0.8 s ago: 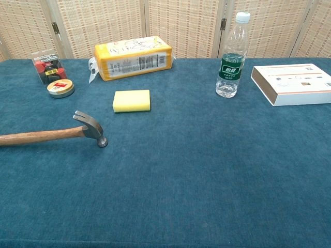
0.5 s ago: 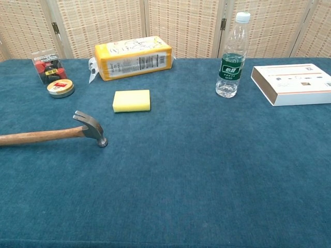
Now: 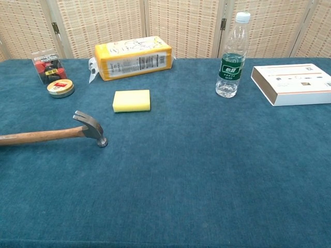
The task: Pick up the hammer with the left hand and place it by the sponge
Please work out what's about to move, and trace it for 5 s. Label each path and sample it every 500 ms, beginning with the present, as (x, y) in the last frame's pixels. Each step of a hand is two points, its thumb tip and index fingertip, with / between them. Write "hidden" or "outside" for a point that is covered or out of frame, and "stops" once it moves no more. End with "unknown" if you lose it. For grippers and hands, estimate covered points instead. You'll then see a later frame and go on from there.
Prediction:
claw hammer with wooden handle: (47, 135) (47, 135) (47, 135) (47, 135) (47, 135) (47, 135) (47, 135) (46, 135) (51, 117) (63, 86) (71, 74)
left robot hand: outside (55, 143)/(73, 114) (59, 145)/(73, 120) (64, 144)/(73, 126) (64, 141)/(71, 129) (62, 139)/(69, 130) (63, 137)/(71, 129) (61, 137)/(69, 129) (66, 120)/(72, 119) (81, 84)/(88, 88) (92, 73)/(96, 75)

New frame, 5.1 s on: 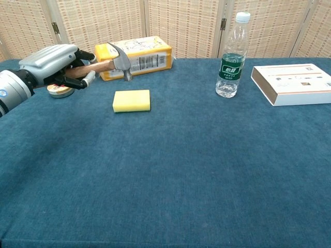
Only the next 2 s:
claw hammer with wooden handle: (72, 73) (79, 89) (78, 79) (75, 95) (74, 115)
left robot hand: (94, 72)/(97, 74) (107, 94)/(110, 90) (102, 81)/(104, 81) (98, 93)/(98, 90) (86, 107)/(92, 84)

